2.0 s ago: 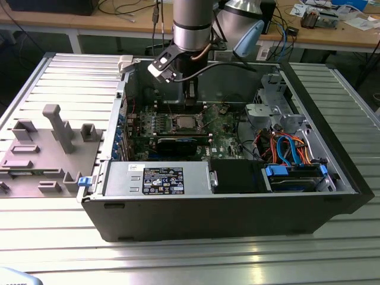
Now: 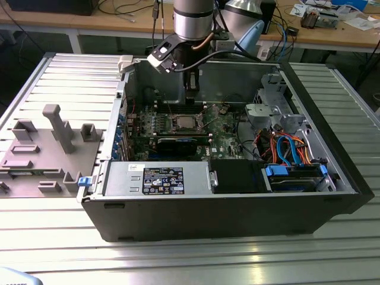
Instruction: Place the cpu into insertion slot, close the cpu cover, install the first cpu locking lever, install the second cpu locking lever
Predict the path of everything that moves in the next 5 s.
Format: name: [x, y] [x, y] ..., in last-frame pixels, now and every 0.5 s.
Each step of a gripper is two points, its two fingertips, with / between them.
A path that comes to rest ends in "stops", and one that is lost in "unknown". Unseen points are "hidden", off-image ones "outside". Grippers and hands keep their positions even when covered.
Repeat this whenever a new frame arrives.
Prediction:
gripper: [190, 109]/[190, 109] [192, 109]/[192, 109] [195, 109]/[195, 109] [199, 109]/[199, 109] [202, 109]/[202, 109] [207, 110]/[207, 109] [216, 110]/[216, 110] [221, 112]/[221, 112] [224, 114]/[224, 114] [224, 116]/[224, 116] [220, 116]/[220, 116]

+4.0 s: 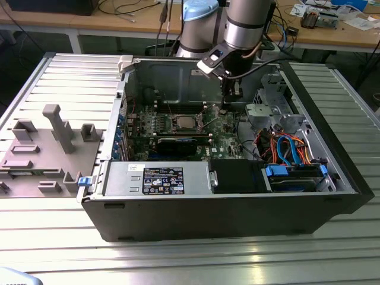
metal cpu locking lever: [208, 123] [208, 123] [208, 122] [206, 121] [203, 121] [199, 121] [195, 121] [192, 121] [191, 123] [189, 124] [188, 126]
gripper: [224, 114]/[224, 114] [224, 116]/[224, 116] [220, 116]/[220, 116] [217, 116]/[217, 116] [213, 116]/[213, 116] [203, 116]/[203, 116] [192, 118]/[192, 118] [185, 122]/[185, 121] [181, 125]/[181, 124] [180, 126]/[180, 126] [185, 126]/[185, 126]

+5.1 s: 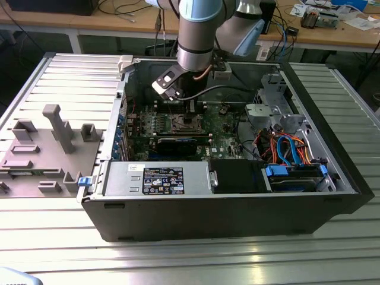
gripper: [186, 126]/[186, 126] [192, 127]/[192, 126] [193, 126]/[193, 126] [193, 126]/[193, 126] [193, 125]/[193, 125] [193, 124]/[193, 124] [193, 122]/[193, 122] [194, 120]/[194, 120] [194, 119]/[194, 118] [194, 116]/[194, 116] [195, 113]/[195, 113]

